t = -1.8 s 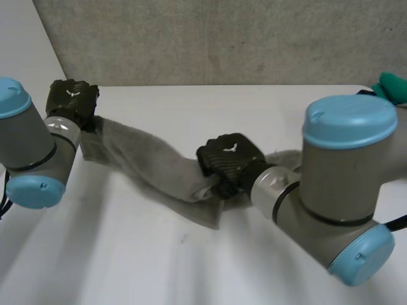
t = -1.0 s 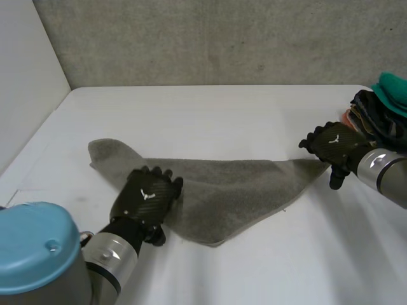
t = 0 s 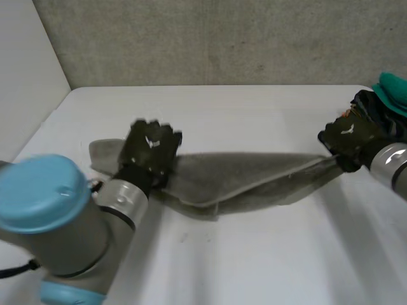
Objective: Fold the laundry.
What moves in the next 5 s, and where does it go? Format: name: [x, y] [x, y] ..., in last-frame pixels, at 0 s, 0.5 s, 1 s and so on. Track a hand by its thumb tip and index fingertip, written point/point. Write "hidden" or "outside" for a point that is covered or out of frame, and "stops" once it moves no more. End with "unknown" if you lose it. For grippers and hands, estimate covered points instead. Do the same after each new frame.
grey towel: [216, 178] [212, 193] [210, 203] [210, 202] [218, 196] [238, 184] [231, 148] [223, 112] [229, 143] [238, 189] [238, 190]
left robot hand: [162, 184]/[174, 160] [158, 176]/[167, 135] [168, 198]/[180, 151] [192, 240]/[209, 203] [182, 216]/[194, 190] [135, 157]/[144, 133] [124, 134]/[132, 114] [113, 112]/[121, 94] [112, 173]/[125, 154] [117, 236]/[138, 202] [115, 226]/[136, 178]
right robot hand: [341, 165]/[329, 151] [319, 165]/[308, 151] [308, 170]/[297, 155] [312, 178]/[301, 163] [327, 171]/[315, 156] [356, 144]/[342, 129] [347, 129]/[335, 114] [339, 115]/[329, 98] [357, 167]/[340, 149] [371, 222]/[347, 199] [362, 212]/[341, 187]

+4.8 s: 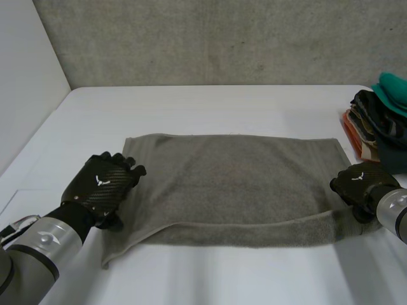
grey towel: [237, 193] [240, 186] [238, 176] [226, 154] [226, 101] [218, 88] [221, 172] [227, 183] [226, 173] [224, 171] [267, 181]
left robot hand: [118, 227]/[142, 172] [110, 224]/[126, 187] [92, 212]/[103, 186] [76, 147]/[91, 121] [103, 79]/[110, 63] [99, 114]/[107, 96] [110, 197]/[121, 179] [113, 176]/[124, 151] [119, 161]/[133, 117] [124, 182]/[135, 127] [119, 179]/[130, 121]
right robot hand: [359, 216]/[337, 190] [366, 205]/[346, 183] [371, 197]/[353, 177] outside [351, 69]/[343, 53] [346, 96]/[335, 78] [340, 184]/[325, 169] [337, 170]/[322, 148] [331, 169]/[312, 126] [338, 180]/[328, 162] outside

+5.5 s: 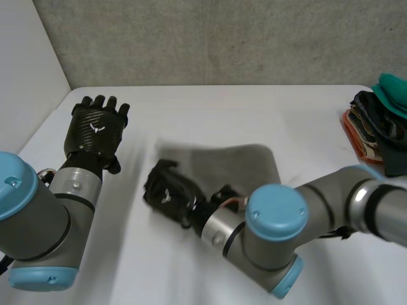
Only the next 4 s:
grey towel: [216, 180] [218, 186] [220, 191] [221, 197] [222, 198] [220, 197] [222, 181] [277, 114] [399, 48]
left robot hand: [114, 169]/[125, 107] [137, 166]/[149, 102] [160, 163]/[173, 97] [183, 160]/[198, 92] [188, 175]/[202, 108] [193, 183]/[210, 118] [197, 178]/[221, 113] [199, 166]/[225, 98] [209, 170]/[238, 97]
right robot hand: [173, 164]/[151, 179] [197, 170]/[175, 159] [220, 176]/[199, 139] [244, 182]/[223, 119] [257, 190]/[230, 133] [255, 204]/[228, 156] [244, 204]/[221, 171] [267, 130]/[249, 105] outside

